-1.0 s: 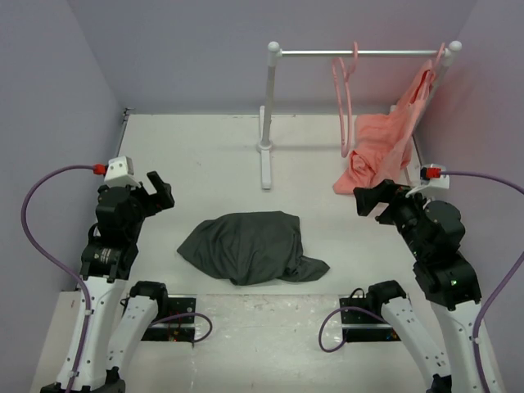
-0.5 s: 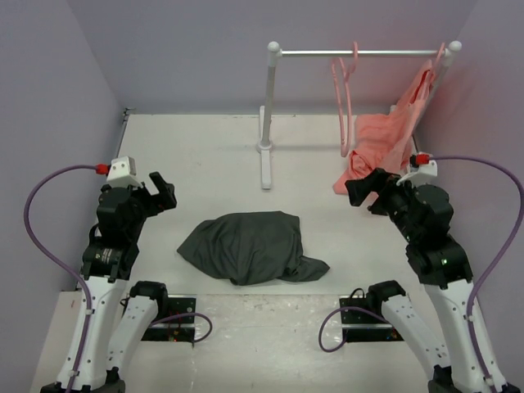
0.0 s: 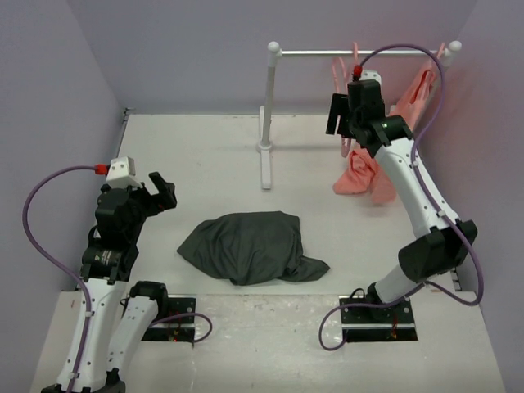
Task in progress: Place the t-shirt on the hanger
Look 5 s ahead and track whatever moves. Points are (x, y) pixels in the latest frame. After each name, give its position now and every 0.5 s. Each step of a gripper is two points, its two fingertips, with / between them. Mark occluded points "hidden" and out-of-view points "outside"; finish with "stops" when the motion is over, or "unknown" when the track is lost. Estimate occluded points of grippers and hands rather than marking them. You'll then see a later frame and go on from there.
pink plastic hanger: (345, 101) (344, 104) (344, 106) (343, 109) (343, 112) (342, 115) (342, 118) (341, 121) (341, 124) (340, 127) (340, 130)
robot's left gripper: (142, 191)/(172, 184) (144, 192)/(174, 186) (172, 191)/(197, 188) (237, 223)/(264, 230) (258, 249)/(258, 249) (265, 212)/(265, 212) (248, 179)/(250, 179) (233, 206)/(259, 216) (278, 228)/(283, 232) (276, 213)/(279, 215) (256, 214)/(256, 214)
robot's right gripper: (333, 126)/(359, 129) (346, 124)/(347, 124) (349, 122)/(350, 122) (357, 177)/(357, 177) (362, 180)/(363, 180) (358, 180)/(359, 180) (364, 179)/(364, 179) (360, 179)/(361, 179) (355, 179)/(356, 179) (353, 180)/(353, 180) (351, 180)/(351, 180)

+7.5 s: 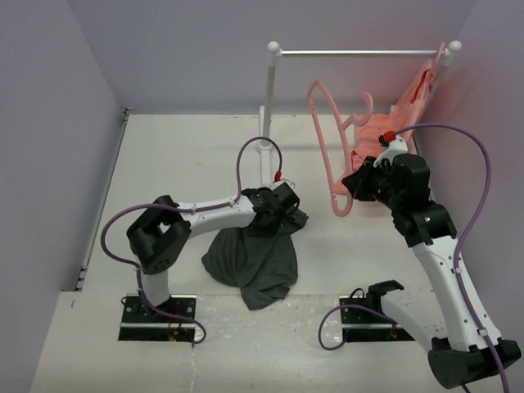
dark grey t-shirt: (255, 255) (247, 247) (238, 239) (240, 241) (245, 245) (246, 248) (245, 251) (245, 253) (244, 248) (242, 244) (239, 242)
robot's left gripper: (259, 222)/(270, 227) (251, 212)/(251, 212) (203, 175)/(203, 175) (273, 169)/(273, 169) (261, 162)/(261, 163) (245, 239)/(262, 256) (259, 202)/(270, 207) (230, 204)/(248, 211) (234, 213)/(234, 213) (209, 169)/(209, 169) (157, 165)/(157, 165)

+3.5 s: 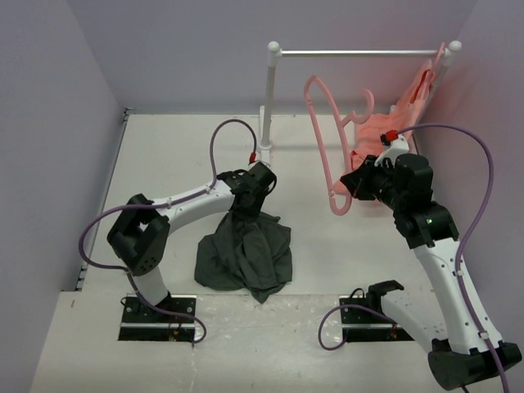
dark grey t-shirt: (245, 253) (244, 249) (242, 244) (240, 242) (237, 239) (234, 237) (231, 235) (228, 232) stops
pink plastic hanger: (336, 142) (334, 141) (333, 140) (331, 140) (330, 141) (329, 141) (327, 141) (326, 141) (323, 143) (318, 145) (314, 147)
robot's left gripper: (231, 204)/(249, 211) (233, 213)/(234, 213) (212, 173)/(212, 173) (158, 164)/(158, 164) (195, 173)/(223, 167) (231, 209)/(241, 210) (237, 214)/(247, 215) (213, 189)/(213, 189) (191, 159)/(191, 159) (186, 205)/(187, 204) (202, 190)/(223, 186)
robot's right gripper: (344, 177)/(344, 177) (343, 176)/(343, 176) (342, 176)/(343, 176) (342, 176)/(343, 176) (341, 176)/(342, 176) (339, 177)/(340, 177) (338, 177)/(339, 177) (338, 177)/(339, 177) (337, 177)/(337, 177) (329, 184)/(329, 184) (326, 183)/(326, 183)

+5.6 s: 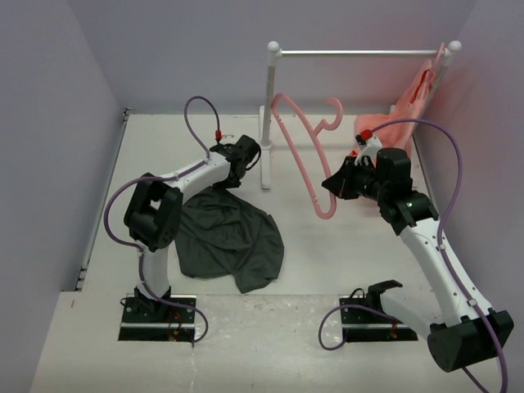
dark grey t-shirt: (225, 233) (225, 233) (225, 233) (222, 236) (221, 237) (220, 236) (217, 234) (217, 234) (216, 233) (208, 226) (203, 209)
pink plastic hanger: (308, 150) (308, 150) (307, 151) (274, 205) (270, 224) (266, 219) (258, 216) (257, 224) (250, 213) (232, 204) (243, 183)
robot's left gripper: (216, 186)/(224, 186) (215, 191)/(226, 190) (217, 193)/(217, 193) (196, 191)/(196, 191) (202, 200)/(202, 200) (203, 198)/(203, 198) (196, 184)/(196, 184) (198, 189)/(198, 189) (208, 189)/(208, 189) (208, 166)/(208, 166) (178, 164)/(199, 166)
robot's right gripper: (324, 183)/(325, 183) (324, 183)/(325, 182) (323, 184)/(323, 184) (303, 230)/(304, 229) (307, 243)/(307, 243) (294, 228)/(294, 227) (296, 235)/(296, 235) (296, 242)/(297, 242) (287, 231)/(287, 231) (267, 222)/(267, 221) (278, 211)/(278, 210)

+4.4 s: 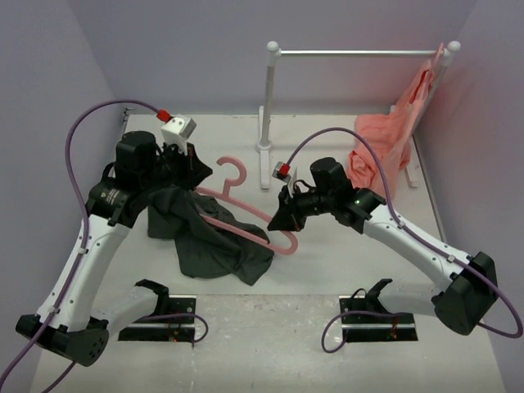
dark grey t-shirt: (209, 231) (203, 209) (205, 209) (204, 209) (201, 210) (201, 222) (212, 216) (215, 217) (215, 233) (215, 236) (211, 229)
pink plastic hanger: (229, 210) (243, 183) (242, 180) (238, 182) (237, 189) (237, 207) (246, 191) (251, 190) (254, 208) (255, 210) (237, 188)
robot's left gripper: (212, 170)/(212, 170) (173, 163)/(192, 165) (188, 162)/(211, 164) (205, 161)/(205, 161) (209, 163)/(209, 163) (240, 207)/(240, 207) (219, 167)/(244, 189) (227, 147)/(242, 184) (232, 193)/(236, 216) (242, 212)/(242, 213) (229, 196)/(229, 196)
robot's right gripper: (268, 226)/(269, 226) (277, 213)/(278, 212) (277, 209)/(277, 208) (275, 211)/(275, 210) (272, 216)/(273, 215) (282, 224)/(283, 223) (282, 215)/(282, 214) (295, 209)/(295, 208) (300, 213)/(299, 212) (303, 210)/(303, 209) (314, 214)/(312, 183)

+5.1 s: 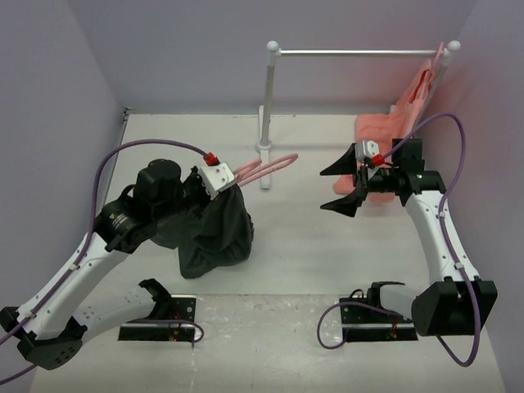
dark grey t-shirt: (210, 228) (210, 226) (211, 226) (215, 229) (220, 231) (225, 230) (238, 219) (268, 194) (263, 200) (266, 207) (269, 212)
pink plastic hanger: (232, 182) (233, 179) (238, 180) (252, 190) (262, 196) (264, 194) (263, 191) (273, 189) (273, 187) (271, 196) (272, 201)
robot's left gripper: (224, 191)/(225, 191) (221, 183)/(221, 183) (225, 186)/(226, 187) (243, 198)/(243, 199) (247, 199)/(247, 199) (251, 198)/(251, 199) (242, 196)/(242, 196) (247, 195)/(247, 196) (265, 181)/(265, 182) (264, 194)/(264, 194) (265, 201)/(265, 201)
robot's right gripper: (320, 205)/(320, 174) (320, 195)/(317, 167) (326, 149)/(350, 139) (274, 219)/(289, 224) (262, 215)/(276, 219) (266, 216)/(279, 219) (298, 196)/(299, 197) (335, 153)/(335, 153) (297, 179)/(311, 180) (299, 188)/(315, 174) (281, 188)/(281, 187)

